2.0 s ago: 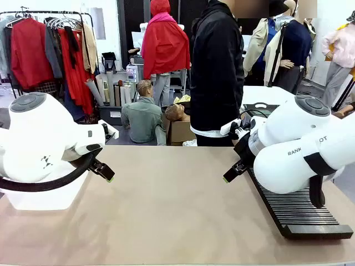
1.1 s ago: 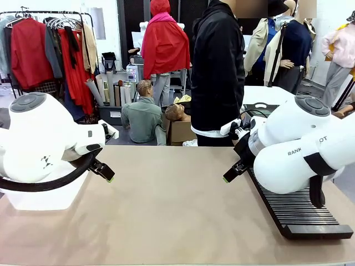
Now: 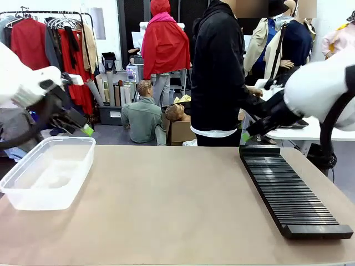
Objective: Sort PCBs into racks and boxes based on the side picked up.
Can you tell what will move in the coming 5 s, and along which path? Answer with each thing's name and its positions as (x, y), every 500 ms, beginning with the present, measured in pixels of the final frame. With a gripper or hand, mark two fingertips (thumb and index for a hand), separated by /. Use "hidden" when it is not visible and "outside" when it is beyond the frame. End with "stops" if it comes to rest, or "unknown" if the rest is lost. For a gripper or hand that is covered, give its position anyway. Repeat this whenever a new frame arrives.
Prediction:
black tray: (265, 113) (265, 113) (257, 110) (239, 115) (209, 125) (182, 133) (172, 137) (173, 138) (177, 136) stops
green circuit board: hidden hidden (257, 112) (229, 118) (190, 125) (162, 131) (153, 134) (158, 134) (163, 131) (171, 126) (175, 126)
green circuit board: hidden hidden (251, 106) (240, 112) (217, 122) (196, 130) (187, 134) (189, 136) (192, 134) stops
hand on the left: outside (289, 120)/(285, 125) (262, 116)/(257, 121) (224, 122)/(218, 125) (172, 127)/(168, 130) (148, 128)/(140, 132) (158, 126)/(141, 130) (163, 130)/(147, 132) (163, 126)/(154, 127) (170, 118)/(164, 121) (175, 118)/(169, 120)
hand on the right: (257, 94)/(262, 94) (256, 99)/(260, 99) (248, 99)/(255, 99) (250, 104)/(257, 106) (238, 116)/(243, 119) (221, 127)/(225, 130) (213, 132)/(218, 134) (215, 133)/(219, 134) (218, 133)/(222, 134) stops
robot's left gripper: (91, 135)/(75, 132) (57, 123)/(47, 125) (27, 112)/(20, 115) stops
robot's right gripper: (261, 135)/(244, 139) (279, 120)/(267, 118) (311, 115)/(302, 110) (320, 113)/(312, 107) (320, 114)/(311, 109) stops

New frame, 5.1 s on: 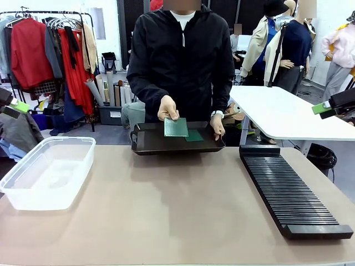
black tray: (178, 138) (175, 139) (172, 139) (171, 140) (172, 140) (174, 140) (175, 141) stops
green circuit board: (176, 127) (172, 126) (170, 126) (169, 127) (169, 129) (170, 130) (169, 131) (167, 133) (167, 135) stops
hand on the left: (176, 119)/(170, 120) (172, 117)/(166, 119) (169, 117)/(163, 119) (168, 118)/(163, 120) (169, 120)/(163, 122) (169, 121)/(164, 123) (169, 122)/(163, 123) (168, 124)/(162, 125) (168, 125)/(162, 126) stops
robot's left gripper: (27, 110)/(19, 115) (31, 110)/(24, 116) (66, 117)/(63, 130) (96, 116)/(93, 133) (116, 116)/(114, 133) (128, 115)/(128, 133) (139, 121)/(139, 139) (149, 122)/(150, 140) (162, 123)/(162, 141) (166, 127)/(165, 142) (168, 133)/(168, 139)

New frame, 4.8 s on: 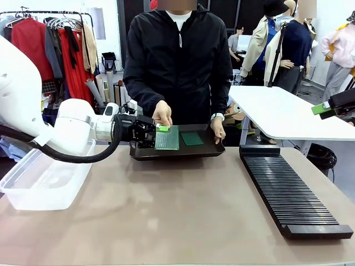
black tray: (177, 142) (177, 143) (176, 143) (176, 142) (176, 141) (176, 140) (177, 139) (177, 138) (178, 137) (180, 136) (184, 136)
green circuit board: (167, 137) (167, 136) (167, 136) (167, 136) (167, 136) (167, 136) (167, 136) (154, 134) (123, 133) (75, 137) (49, 144)
green circuit board: (192, 139) (192, 139) (191, 139) (190, 139) (190, 138) (191, 137) (191, 136) (191, 135) (193, 134) (195, 134) (199, 134)
hand on the left: (168, 127)/(163, 129) (168, 126)/(162, 127) (168, 125)/(162, 127) (168, 126)/(162, 127) (160, 127)/(156, 129) (149, 129)/(145, 132) (137, 131)/(134, 135) (133, 130)/(131, 134) (135, 129)/(132, 134) (136, 132)/(132, 137) (139, 133)/(136, 138)
hand on the right: (219, 136)/(222, 137) (218, 136)/(222, 137) (217, 136)/(222, 137) (217, 135)/(221, 136) (217, 134)/(221, 135) (217, 133)/(221, 134) (217, 132)/(222, 133) (217, 131)/(222, 132) (219, 131)/(223, 132) (221, 131)/(225, 132) (224, 132)/(229, 133)
robot's left gripper: (168, 131)/(167, 141) (168, 135)/(168, 137) (168, 136)/(168, 137) (168, 136)/(168, 137) (168, 136)/(168, 137) (168, 136)/(168, 137) (168, 136)/(168, 137) (161, 135)/(161, 135) (127, 132)/(127, 132) (76, 136)/(75, 137) (49, 145)/(49, 145)

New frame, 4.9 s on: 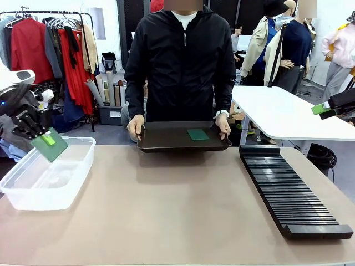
green circuit board: (49, 145) (45, 141) (51, 144) (58, 154) (65, 165) (64, 169) (62, 174) (61, 177) stops
green circuit board: (198, 134) (201, 135) (200, 134) (199, 134) (198, 135) (200, 136) (201, 137) (201, 136) (201, 135) (198, 133) (194, 127)
hand on the right: (224, 131)/(228, 132) (227, 132)/(231, 134) (226, 131)/(230, 132) (206, 129)/(220, 133) (187, 126)/(209, 134) (190, 129)/(211, 135) (193, 131)/(212, 135) (194, 131)/(211, 132) (195, 130)/(210, 129) (196, 126)/(206, 127) (193, 120)/(202, 122)
robot's left gripper: (52, 144)/(52, 145) (48, 141)/(48, 141) (53, 143)/(52, 143) (61, 157)/(61, 157) (67, 164)/(67, 165) (67, 166)/(63, 168) (67, 163)/(53, 166) (63, 152)/(42, 155) (63, 151)/(42, 155) (63, 151)/(42, 155) (68, 139)/(48, 144)

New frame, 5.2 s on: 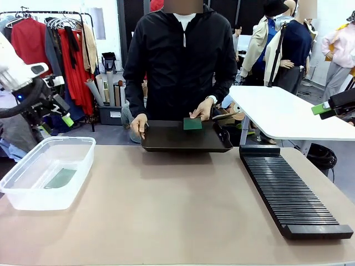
black tray: (186, 136) (185, 136) (184, 135) (181, 135) (180, 135) (179, 135) (178, 136) (180, 136) (181, 135) (182, 136) (183, 138)
green circuit board: (192, 124) (191, 118) (187, 115) (181, 118) (178, 121) (178, 125) (177, 127) (177, 126) (177, 127) (176, 128) (176, 130)
hand on the left: (142, 132)/(139, 136) (141, 131)/(138, 136) (140, 131)/(136, 135) (136, 131)/(134, 136) (135, 131)/(133, 136) (133, 132)/(132, 137) (132, 132)/(130, 138) (133, 132)/(131, 138) (135, 131)/(133, 137) (136, 131)/(134, 138) (137, 133)/(135, 138)
hand on the right: (192, 117)/(200, 120) (189, 111)/(197, 115) (185, 109)/(193, 112) (179, 110)/(187, 112) (176, 112)/(184, 114) (176, 115)/(184, 117) (175, 117)/(184, 118) (176, 116)/(184, 118) (176, 117)/(185, 118) (176, 118)/(184, 119) (176, 119)/(185, 121)
robot's left gripper: (70, 126)/(51, 133) (78, 112)/(67, 123) (77, 101)/(70, 111) (77, 101)/(70, 112) (77, 101)/(70, 112) (87, 104)/(81, 116) (109, 106)/(107, 118) (125, 109)/(125, 123) (140, 114)/(140, 128) (153, 120)/(152, 134) (165, 119)/(164, 133)

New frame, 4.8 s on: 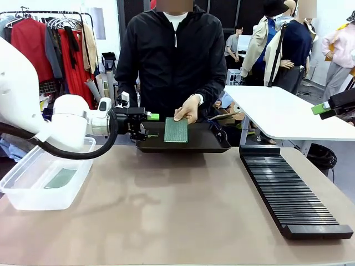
green circuit board: (176, 130) (177, 131) (178, 131) (178, 131) (179, 130) (179, 130) (179, 130) (179, 130) (179, 130) (179, 130) (169, 126)
hand on the right: (176, 119)/(184, 121) (177, 120)/(185, 121) (178, 120)/(186, 122) (179, 120)/(187, 122) (179, 119)/(187, 121) (179, 119)/(187, 121) (179, 118)/(187, 121) (179, 115)/(187, 119) (214, 126)/(219, 136) (221, 130)/(224, 136) (221, 130)/(223, 135)
robot's left gripper: (159, 119)/(159, 133) (173, 121)/(172, 135) (179, 125)/(178, 139) (181, 128)/(180, 137) (182, 131)/(182, 134) (182, 133)/(182, 133) (182, 133)/(182, 133) (182, 133)/(182, 133) (182, 133)/(182, 133) (182, 133)/(182, 133) (174, 129)/(174, 130)

